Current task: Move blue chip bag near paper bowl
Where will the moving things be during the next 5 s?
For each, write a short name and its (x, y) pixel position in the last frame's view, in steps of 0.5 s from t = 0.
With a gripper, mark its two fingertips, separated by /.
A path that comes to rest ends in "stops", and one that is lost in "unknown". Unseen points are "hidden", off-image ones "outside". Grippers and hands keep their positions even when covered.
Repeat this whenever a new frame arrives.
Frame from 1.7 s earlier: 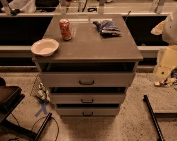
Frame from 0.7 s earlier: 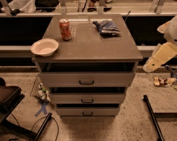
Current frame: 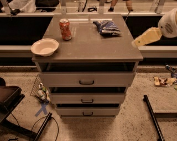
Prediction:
blue chip bag: (107, 28) (107, 28) (107, 28) (107, 28) (107, 28) (107, 28) (107, 28) (106, 28) (104, 28) (102, 27) (101, 27)
robot gripper with yellow fingers: (133, 45)/(134, 42) (132, 44)/(134, 41) (126, 39)/(127, 37) (116, 33)/(118, 31) (106, 25)/(108, 24) (102, 23)/(104, 23) (100, 24)/(102, 23) (98, 26)/(100, 25) (98, 27)/(100, 26) stops

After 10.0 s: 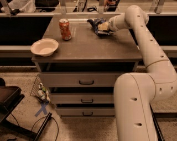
blue chip bag: (101, 27) (102, 24) (102, 20) (103, 18) (104, 17) (105, 16) (106, 14) (106, 12) (105, 12) (97, 19) (89, 27)
robot gripper with yellow fingers: (98, 28)/(100, 26) (98, 24)/(100, 23) (99, 21)/(100, 20) (100, 19)/(101, 18) (101, 18)/(102, 17) (101, 17)/(103, 16) (102, 15)/(104, 14) (103, 13)/(104, 12) (101, 13)/(103, 12) (95, 21)/(96, 19) (88, 29)/(89, 27)

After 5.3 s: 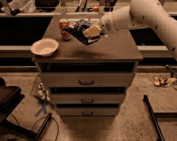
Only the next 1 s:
blue chip bag: (84, 32) (84, 35) (85, 45)
robot gripper with yellow fingers: (84, 34)/(85, 32) (83, 34)/(85, 31) (82, 34)/(88, 27)

